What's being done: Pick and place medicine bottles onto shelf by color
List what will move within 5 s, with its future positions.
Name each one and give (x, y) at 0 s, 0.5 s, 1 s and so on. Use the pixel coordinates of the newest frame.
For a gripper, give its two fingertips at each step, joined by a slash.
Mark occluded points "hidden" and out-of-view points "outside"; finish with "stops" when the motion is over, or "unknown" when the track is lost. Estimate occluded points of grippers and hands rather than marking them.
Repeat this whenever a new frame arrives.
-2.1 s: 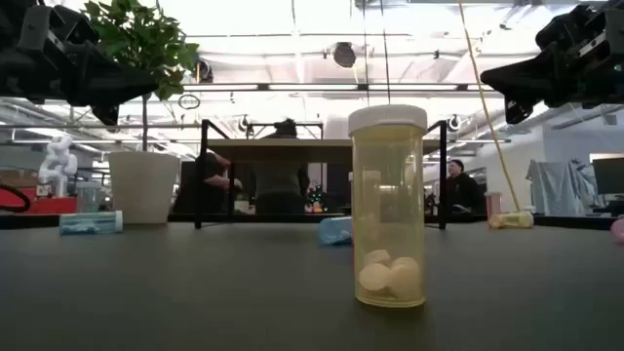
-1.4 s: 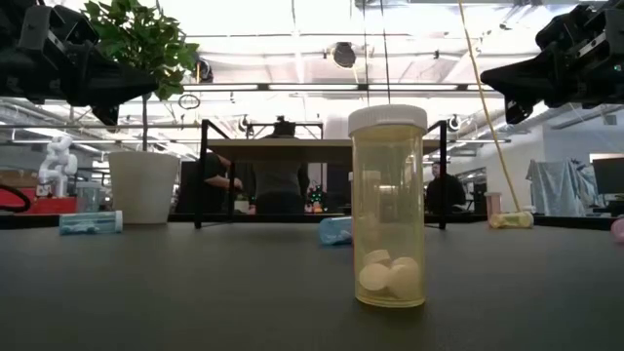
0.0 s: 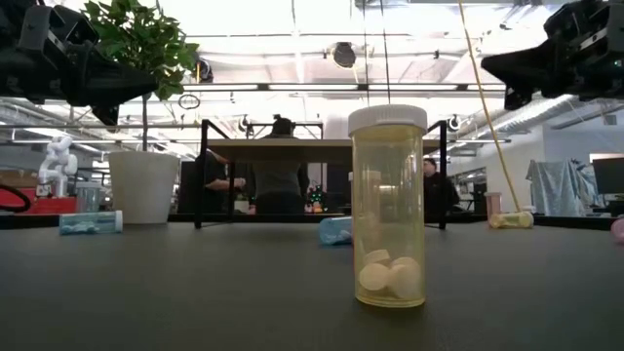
left gripper: (158, 84)/(156, 87) (157, 59)/(155, 65) (159, 42)/(157, 48) (176, 35)/(173, 40) (216, 17)/(215, 21) (217, 18)/(211, 14) (154, 85)/(161, 78) (98, 143)/(116, 141) (86, 169)/(96, 170) (92, 185)/(87, 186) (97, 197)/(80, 198)
right gripper: (482, 61)/(483, 65) (476, 54)/(478, 57) (475, 33)/(477, 36) (474, 5)/(476, 9) (454, 10)/(456, 14) (429, 4)/(429, 20) (402, 24)/(402, 48) (390, 53)/(392, 73) (387, 62)/(389, 82) stops

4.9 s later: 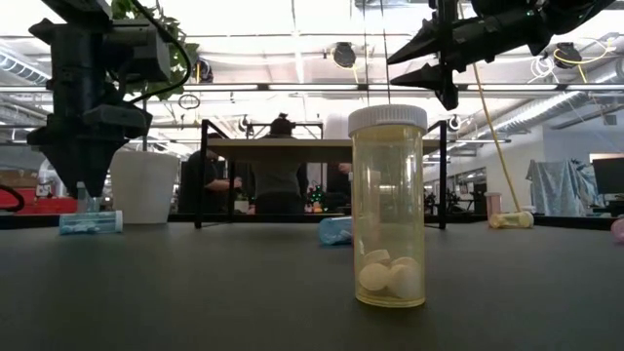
blue pill bottle: (89, 204) (91, 203) (117, 185) (180, 140) (244, 96) (255, 106) (254, 130) (254, 141) stops
left gripper: (97, 197)/(80, 198) (97, 197)/(81, 198) (121, 179)/(109, 180) (179, 135)/(177, 134) (237, 91)/(246, 88) (248, 100)/(259, 98) (247, 123)/(259, 123) (247, 134)/(259, 134) (242, 124)/(256, 122) (226, 96)/(246, 89) (211, 49)/(230, 35)
right gripper: (387, 61)/(389, 82) (387, 61)/(389, 82) (387, 62)/(389, 82) (388, 62)/(390, 82) (388, 63)/(390, 83) (390, 68)/(392, 87) (393, 75)/(396, 92) (394, 77)/(397, 95) (393, 73)/(396, 92) (392, 63)/(393, 84) (394, 12)/(391, 38)

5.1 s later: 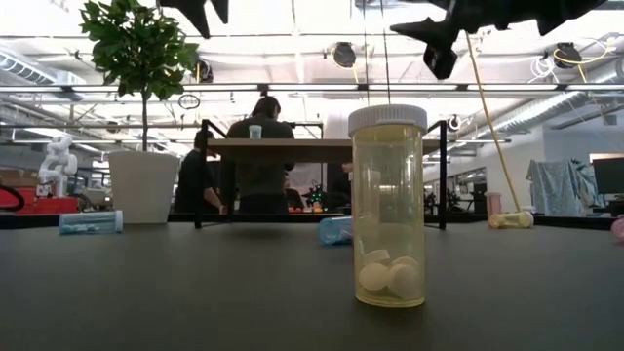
left gripper: (208, 38)/(226, 23) (100, 63)/(130, 44) (12, 98)/(45, 88) outside outside outside outside (161, 18)/(193, 3) outside outside outside
right gripper: (395, 0)/(390, 27) (407, 0)/(401, 21) (397, 14)/(400, 47) (390, 34)/(397, 71) (389, 32)/(397, 70) (390, 28)/(397, 66) (392, 23)/(398, 62) outside outside outside outside

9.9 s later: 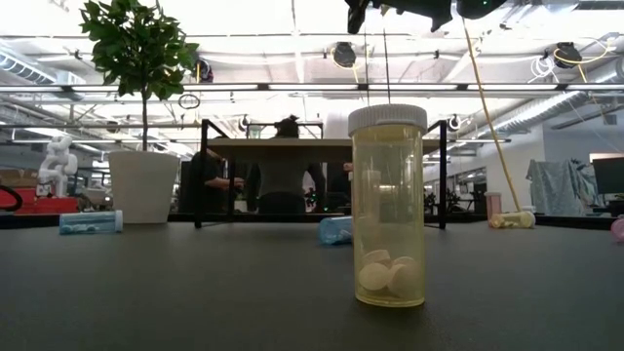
pink pill bottle: hidden hidden (307, 85) (297, 126) (292, 138) (292, 138) stops
left gripper: outside outside (302, 84)/(311, 79) (293, 123)/(303, 120) (288, 134)/(298, 131) (288, 134)/(298, 131) (285, 136)/(297, 133) (284, 137)/(297, 134) (283, 137)/(298, 134) (282, 116)/(299, 107) (288, 26)/(301, 20)
right gripper: (318, 0)/(316, 0) (324, 0)/(321, 16) (362, 14)/(366, 34) (382, 23)/(388, 43) (383, 30)/(391, 49) (383, 30)/(390, 49) (383, 30)/(390, 49) (383, 30)/(390, 49) (383, 30)/(390, 49) (383, 28)/(389, 47) (385, 5)/(384, 25)

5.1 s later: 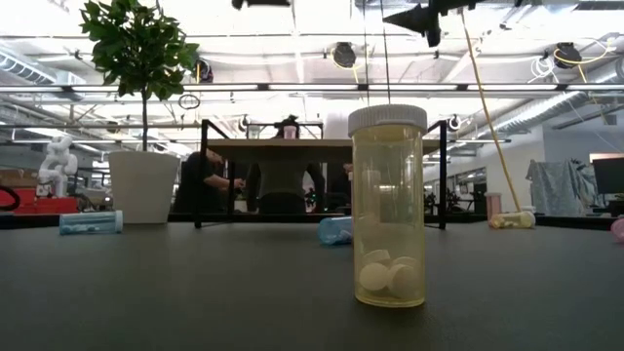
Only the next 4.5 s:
left gripper: (290, 5)/(301, 0) outside outside outside (373, 8)/(371, 0) (405, 58)/(378, 90) (417, 72)/(385, 126) (416, 93)/(388, 141) (405, 102)/(383, 144) (406, 110)/(385, 147)
right gripper: (385, 0)/(382, 20) (411, 0)/(406, 27) (439, 0)/(431, 5) outside outside outside outside outside outside outside

